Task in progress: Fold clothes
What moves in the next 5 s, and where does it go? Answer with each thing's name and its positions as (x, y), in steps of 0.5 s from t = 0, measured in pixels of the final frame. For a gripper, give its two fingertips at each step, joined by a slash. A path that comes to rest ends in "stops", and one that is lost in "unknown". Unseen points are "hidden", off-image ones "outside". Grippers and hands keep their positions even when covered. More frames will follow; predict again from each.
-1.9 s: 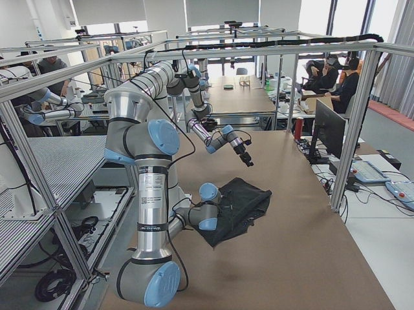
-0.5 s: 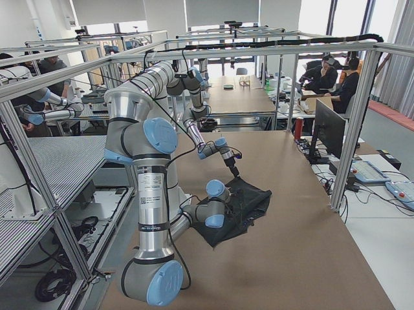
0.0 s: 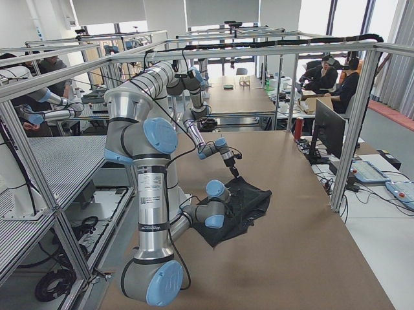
black garment: (232, 211) (235, 209) (238, 208) (241, 207) (250, 207) (257, 207) stops
left gripper: (225, 214)/(227, 214) (225, 215)/(227, 214) (225, 216)/(227, 215) (225, 216)/(227, 216) (225, 216)/(227, 216) (228, 215)/(230, 215) (235, 212)/(238, 211) (244, 211)/(248, 210) (257, 213)/(260, 212) (260, 213)/(263, 211) (262, 213)/(265, 212)
right gripper: (237, 178)/(239, 177) (245, 178)/(247, 177) (253, 178)/(255, 177) (261, 178)/(263, 176) (276, 180)/(278, 179) (287, 181)/(289, 180) (291, 178)/(293, 176) (289, 172)/(291, 171) (280, 164)/(282, 162) stops

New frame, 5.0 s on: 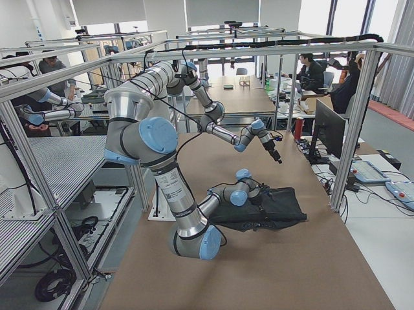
left gripper: (263, 212)/(265, 211) (261, 219)/(264, 217) (266, 222)/(268, 221) (272, 226)/(275, 225) (277, 227)/(280, 226) (278, 220)/(281, 219) (279, 216)/(281, 214) (278, 217)/(281, 216) (279, 220)/(282, 219) (281, 225)/(284, 223) (282, 227)/(284, 226)

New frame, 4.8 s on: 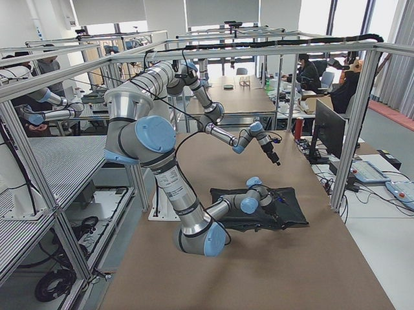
left gripper: (283, 228)/(285, 227) (280, 226)/(282, 225) (277, 224)/(279, 222) (266, 221)/(268, 219) (262, 222)/(264, 220) (261, 225)/(263, 224) (263, 232)/(266, 231) (262, 235)/(265, 234) (256, 231)/(259, 230) (250, 227)/(253, 225) (249, 224)/(252, 223)

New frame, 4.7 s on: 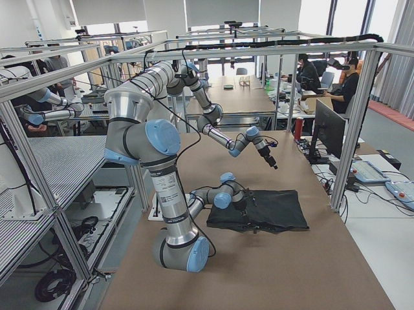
left gripper: (248, 225)/(250, 223) (250, 224)/(252, 223) (252, 223)/(255, 222) (254, 222)/(257, 221) (251, 224)/(254, 223) (248, 226)/(251, 224) (245, 226)/(248, 225) (243, 218)/(247, 216) (240, 212)/(245, 210) (232, 217)/(237, 215) (225, 220)/(230, 218)

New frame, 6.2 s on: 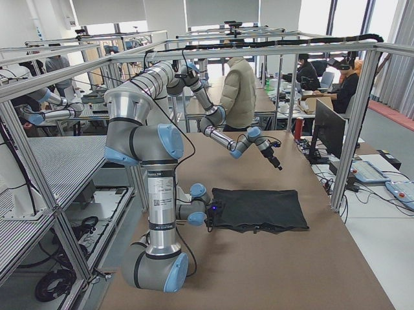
left gripper: (208, 223)/(213, 222) (210, 222)/(214, 221) (213, 221)/(215, 220) (215, 218)/(217, 216) (217, 214)/(219, 213) (215, 211)/(217, 210) (214, 208)/(216, 207) stops
right gripper: (280, 170)/(282, 169) (281, 171)/(283, 170) (281, 172)/(284, 170) (276, 170)/(280, 168) (271, 168)/(277, 167) (248, 172)/(254, 170) (225, 176)/(230, 174) (214, 180)/(220, 178) (208, 184)/(213, 181) (208, 185)/(213, 183) (210, 187)/(213, 186)

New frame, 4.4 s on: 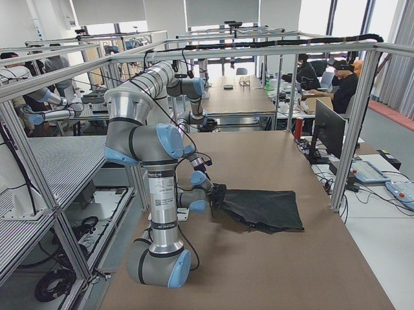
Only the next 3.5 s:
black garment: (257, 209) (257, 209) (255, 209) (252, 209) (244, 209) (236, 209) (239, 209) (246, 210)
left gripper: (213, 208)/(215, 207) (213, 208)/(215, 207) (212, 207)/(214, 206) (210, 205)/(212, 204) (203, 203)/(205, 202) (197, 200)/(199, 199) (206, 202)/(208, 201) (223, 202)/(225, 200)
right gripper: (208, 184)/(213, 181) (209, 187)/(213, 185) (209, 184)/(212, 182) (208, 179)/(210, 178) (205, 174)/(207, 173) (203, 170)/(205, 169) (212, 168)/(214, 167) (236, 172)/(238, 170)

